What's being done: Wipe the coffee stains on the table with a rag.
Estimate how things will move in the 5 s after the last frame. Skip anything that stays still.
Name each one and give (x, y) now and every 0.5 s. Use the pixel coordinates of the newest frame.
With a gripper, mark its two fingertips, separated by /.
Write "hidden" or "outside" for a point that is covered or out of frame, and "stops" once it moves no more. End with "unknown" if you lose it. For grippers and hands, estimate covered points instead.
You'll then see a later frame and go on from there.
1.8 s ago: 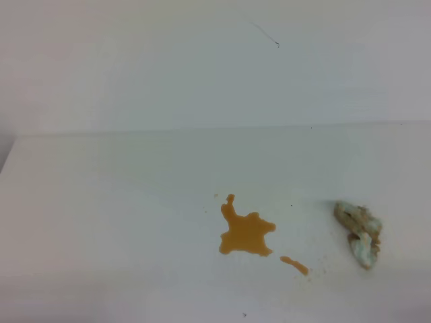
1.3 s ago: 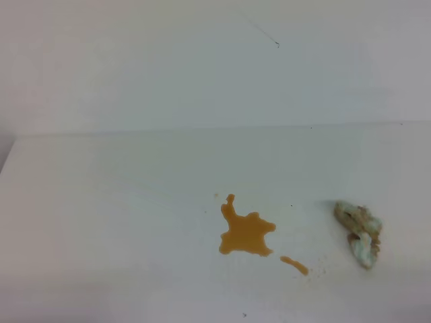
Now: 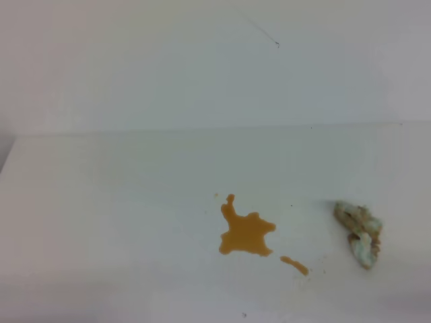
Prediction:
stained pale green rag: (360, 231) (360, 231) (360, 231) (360, 231) (360, 231) (359, 231) (359, 230) (358, 229) (358, 228) (307, 190) (259, 188)
robot's right gripper: outside outside outside outside outside (425, 183)/outside (362, 193)/(401, 175) (352, 213)/(386, 198) (358, 209)/(365, 206) (306, 166)/(309, 164) (261, 164)/(262, 162)

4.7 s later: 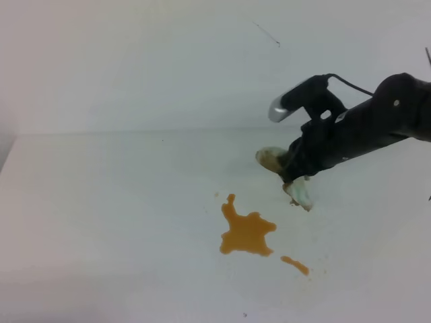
stained pale green rag: (287, 175) (249, 190) (252, 213) (236, 211) (220, 209) (228, 208) (252, 207) (275, 207) (293, 224) (273, 242) (211, 229)
robot's right gripper: (288, 160)/(290, 158) (252, 171)/(254, 169) (254, 204)/(255, 202) (249, 225)/(249, 223) (228, 197)/(230, 195) (218, 214)/(219, 212) (247, 247)/(249, 245) (276, 221)/(277, 220) (311, 206)/(312, 205) (275, 231)/(275, 230) (222, 227)/(222, 227)

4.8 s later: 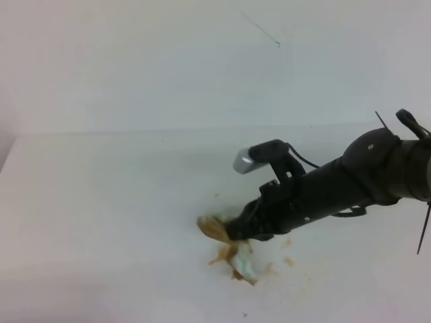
stained pale green rag: (230, 243) (224, 233) (246, 241) (227, 237) (227, 267) (273, 255) (320, 193) (372, 189) (393, 221) (385, 238) (385, 238)
robot's right gripper: (237, 229)/(237, 229) (220, 237)/(220, 237) (256, 228)/(257, 228) (244, 217)/(244, 217) (233, 252)/(233, 252) (286, 240)/(286, 240) (320, 179)/(321, 179) (399, 166)/(399, 166) (407, 213)/(413, 211) (366, 213)/(419, 199) (382, 177)/(412, 161)

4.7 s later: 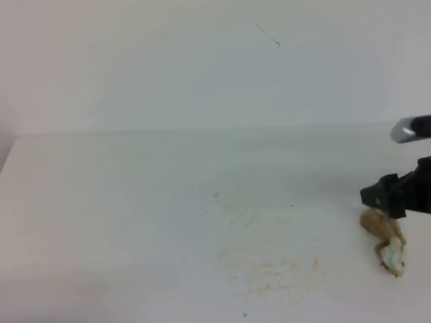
robot's right gripper: (362, 196)/(416, 179) (418, 190)/(430, 181) outside outside outside outside outside outside outside stops

